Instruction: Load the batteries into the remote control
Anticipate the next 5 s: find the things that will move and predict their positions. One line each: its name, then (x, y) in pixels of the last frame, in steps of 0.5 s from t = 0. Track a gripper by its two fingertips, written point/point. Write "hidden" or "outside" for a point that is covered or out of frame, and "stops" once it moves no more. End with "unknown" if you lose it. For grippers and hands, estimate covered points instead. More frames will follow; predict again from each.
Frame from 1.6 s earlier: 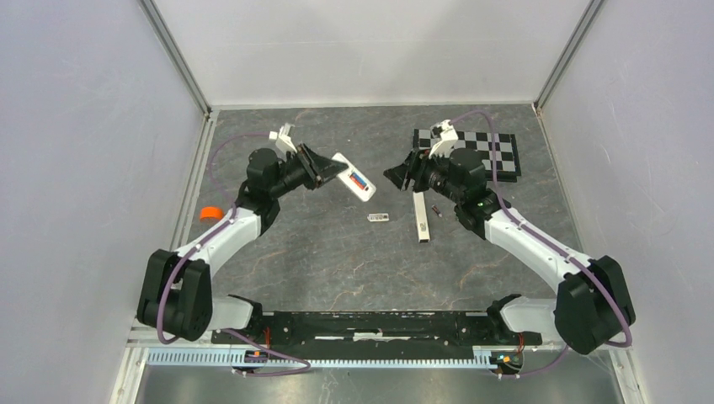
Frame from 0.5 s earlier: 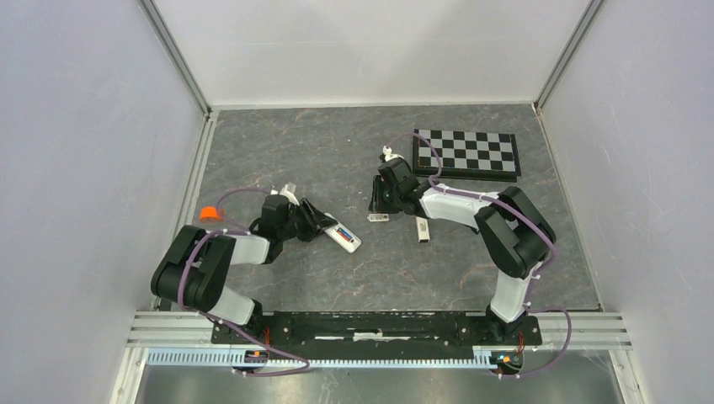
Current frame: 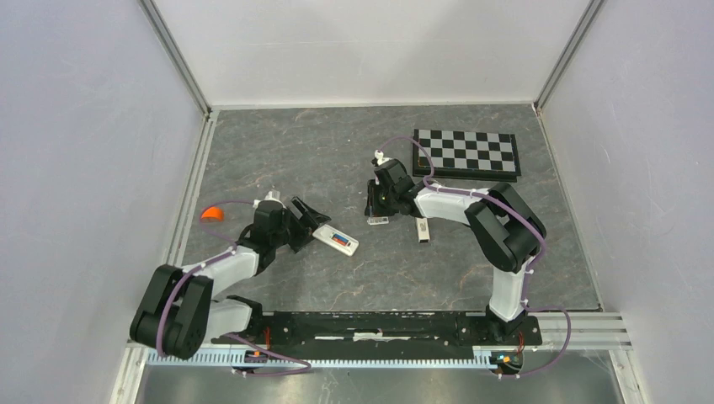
small white battery cover: (378, 220) (384, 224) (390, 227) (395, 230) (396, 232) (396, 232) (383, 228) hidden hidden hidden hidden
robot's left gripper: (313, 235)/(328, 218) (297, 245)/(315, 225) (292, 237)/(312, 219) (292, 230)/(312, 212) (291, 227)/(311, 209) (293, 226)/(311, 210) (295, 226)/(313, 210) (299, 229)/(313, 214) (301, 224)/(310, 214) stops
robot's right gripper: (366, 213)/(372, 212) (367, 225)/(371, 223) (386, 238)/(392, 234) (390, 233)/(407, 224) (394, 240)/(408, 230) (395, 237)/(405, 230) (395, 235)/(400, 232) (347, 233)/(349, 228) (343, 239)/(346, 234) (344, 242)/(346, 237) (345, 244)/(347, 239)

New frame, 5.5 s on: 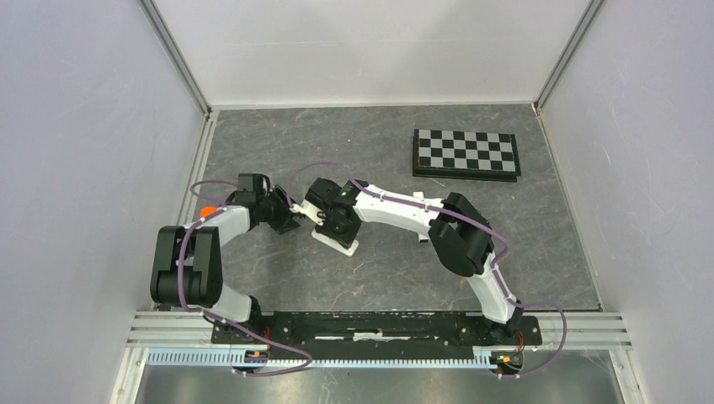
robot's left gripper: (299, 223)/(307, 212) (299, 223)/(307, 212) (299, 223)/(308, 212) (301, 226)/(309, 216) (307, 230)/(313, 222) (309, 231)/(314, 222) (310, 231)/(315, 224) (311, 232)/(315, 224) (301, 226)/(309, 215) (304, 224)/(311, 215) (307, 225)/(313, 216)
robot's right gripper: (346, 245)/(349, 241) (345, 245)/(347, 240) (339, 249)/(346, 235) (342, 234)/(347, 228) (344, 237)/(347, 233) (340, 237)/(343, 234) (339, 235)/(340, 235) (340, 233)/(343, 232) (347, 221)/(359, 217) (357, 240)/(366, 241) (345, 238)/(352, 240)

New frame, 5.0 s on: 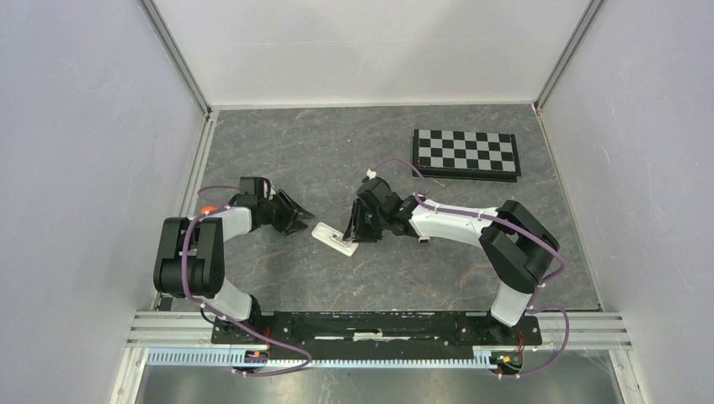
robot's left gripper: (307, 224)/(313, 216) (308, 225)/(314, 216) (309, 225)/(315, 216) (310, 226)/(315, 217) (310, 226)/(315, 217) (310, 228)/(315, 219) (310, 228)/(315, 220) (312, 232)/(316, 224) (320, 245)/(324, 238) stops
robot's right gripper: (345, 238)/(352, 239) (345, 241)/(351, 243) (348, 244)/(348, 244) (345, 243)/(350, 245) (346, 241)/(348, 242) (343, 241)/(344, 241) (337, 236)/(339, 236) (336, 217)/(344, 217) (359, 226)/(374, 225) (362, 237)/(370, 236) (361, 242)/(366, 242)

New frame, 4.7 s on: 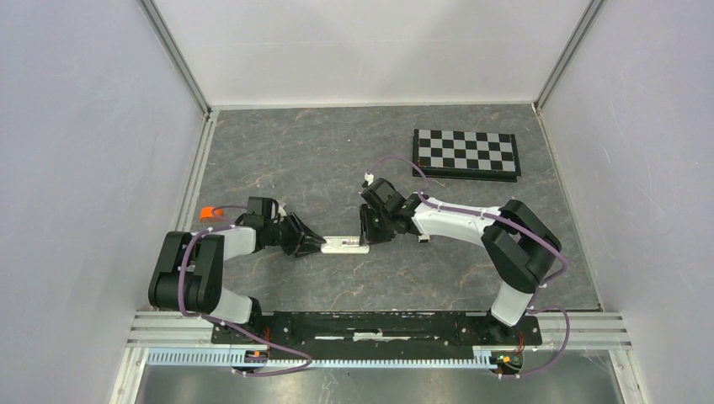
robot's left gripper: (320, 248)/(325, 241) (320, 248)/(325, 241) (320, 248)/(325, 241) (320, 247)/(325, 240) (320, 246)/(325, 239) (321, 247)/(325, 240) (317, 241)/(323, 233) (313, 232)/(321, 223) stops
robot's right gripper: (362, 242)/(368, 241) (360, 241)/(366, 241) (359, 240)/(361, 240) (360, 242)/(360, 242) (361, 245)/(361, 245) (353, 247)/(353, 247) (352, 246)/(357, 247) (344, 237)/(345, 238) (348, 248)/(348, 248) (346, 244)/(346, 244) (338, 225)/(344, 223)

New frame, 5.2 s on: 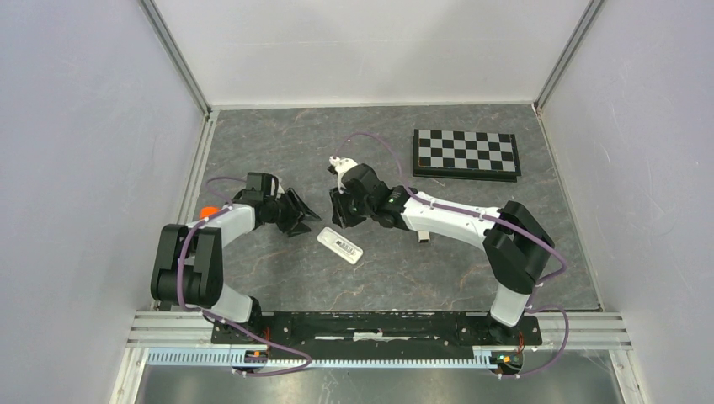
white remote control: (340, 246) (340, 246) (340, 246) (340, 246) (340, 246) (344, 241) (351, 233) (368, 208) (384, 182) stops
small white battery cover: (346, 247) (346, 247) hidden hidden (346, 247) hidden hidden hidden hidden hidden (385, 183)
robot's left gripper: (311, 228)/(319, 219) (310, 229)/(319, 218) (313, 235)/(322, 226) (314, 235)/(322, 226) (315, 235)/(323, 227) (302, 231)/(312, 220) (287, 229)/(300, 214) (288, 230)/(300, 215) (288, 231)/(300, 215) (284, 227)/(301, 207) (274, 215)/(294, 197)
robot's right gripper: (334, 220)/(340, 217) (343, 235)/(345, 231) (344, 248)/(344, 248) (348, 251)/(348, 251) (358, 251)/(358, 250) (335, 248)/(350, 228) (341, 251)/(350, 238) (367, 214)/(381, 208) (379, 184)/(394, 182) (375, 185)/(400, 182) (413, 207)/(437, 204)

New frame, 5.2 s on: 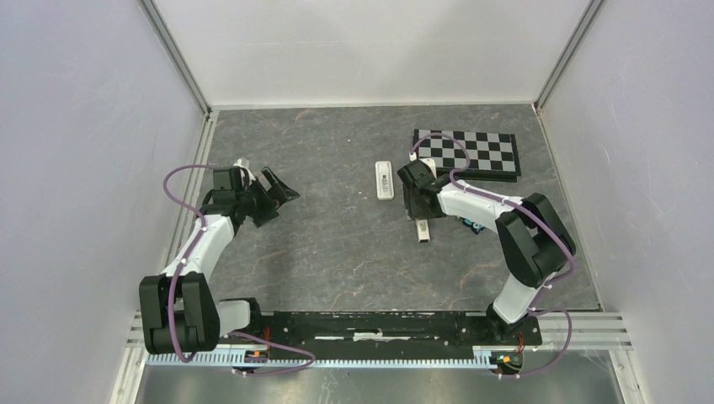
long slim white remote: (421, 215) (418, 215) (393, 193) (348, 188) (347, 197) (348, 208) (348, 210) (347, 212) (347, 205) (348, 189) (348, 180)
robot's left gripper: (278, 212)/(297, 195) (279, 211)/(298, 194) (294, 194)/(308, 180) (320, 182)/(326, 183) (331, 181)/(333, 198) (338, 194)/(336, 209) (336, 206)/(335, 219) (337, 208)/(337, 217) (337, 208)/(337, 216) (333, 186)/(334, 197) (331, 174)/(333, 184)
robot's right gripper: (416, 216)/(434, 214) (416, 217)/(423, 216) (388, 194)/(394, 191) (343, 193)/(346, 188) (345, 205)/(345, 198) (346, 213)/(346, 206) (347, 215)/(346, 208) (344, 219)/(344, 211) (346, 218)/(346, 205) (372, 190)/(376, 183) (372, 173)/(369, 176)

